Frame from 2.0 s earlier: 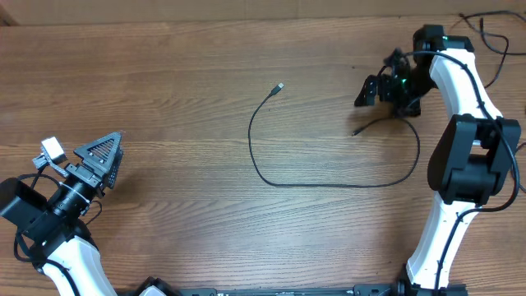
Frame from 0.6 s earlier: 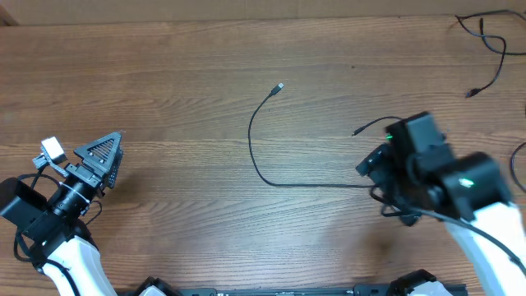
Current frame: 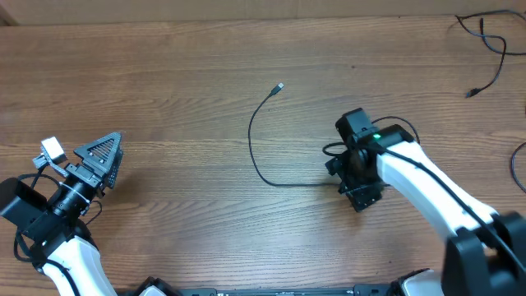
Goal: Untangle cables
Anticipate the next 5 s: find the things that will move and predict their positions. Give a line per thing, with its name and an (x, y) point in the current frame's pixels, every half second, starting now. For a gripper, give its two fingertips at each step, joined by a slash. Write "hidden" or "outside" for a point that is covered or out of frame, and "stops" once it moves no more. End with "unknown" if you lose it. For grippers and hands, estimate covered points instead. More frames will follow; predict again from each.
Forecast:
black USB cable: (333, 150) (333, 150) (349, 145) (365, 140) (379, 145) (391, 165) (394, 169) (394, 169) (394, 168) (396, 160) (415, 138)
robot's right gripper: (334, 177)/(352, 203) (330, 176)/(342, 195) (333, 186)/(333, 187) (393, 173)/(393, 173) (429, 131)/(429, 131) (517, 111)/(517, 111) (450, 134)/(488, 174) (402, 175)/(428, 211) (381, 201)/(395, 227) (387, 203)/(387, 203) (459, 130)/(459, 130)

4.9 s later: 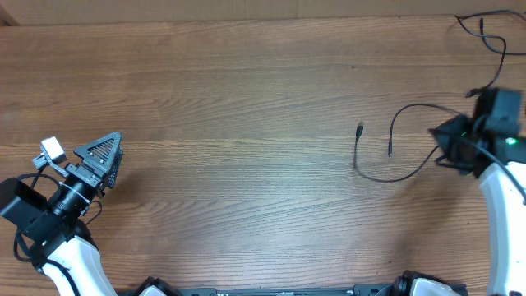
black USB cable: (409, 142) (440, 121) (436, 164) stops
robot's right gripper: (446, 140)/(446, 140) (498, 91)/(498, 91) (494, 104)/(494, 104) (443, 110)/(475, 137) (401, 100)/(442, 122) (418, 164)/(470, 182) (427, 213)/(479, 231) (426, 214)/(478, 232) (423, 209)/(474, 226) (446, 139)/(491, 149) (414, 141)/(453, 148)

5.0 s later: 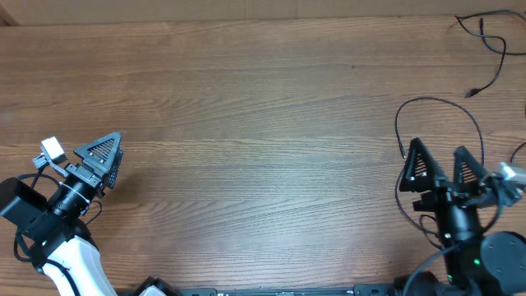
robot's left gripper: (121, 150)/(119, 135) (121, 150)/(119, 135) (121, 150)/(119, 135) (121, 150)/(119, 135) (121, 150)/(119, 135) (121, 150)/(119, 135) (121, 150)/(119, 135) (121, 150)/(119, 135) (121, 150)/(119, 135) (123, 149)/(122, 134) (165, 142)/(194, 161)
robot's right gripper: (414, 141)/(453, 148) (399, 140)/(436, 144) (432, 153)/(469, 161) (413, 155)/(447, 166) (404, 159)/(437, 170) (403, 159)/(436, 170) (403, 159)/(436, 170) (388, 164)/(433, 165) stops

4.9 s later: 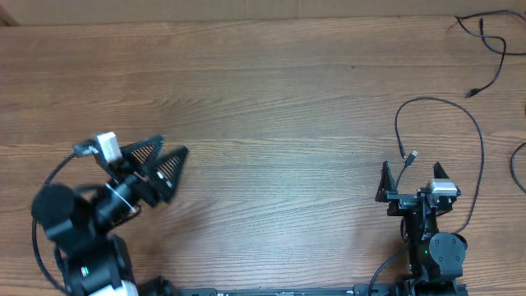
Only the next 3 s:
robot's left gripper: (162, 139)/(186, 150) (170, 173)/(209, 191) (153, 179)/(199, 195) (151, 165)/(196, 175) (141, 174)/(184, 173) stops

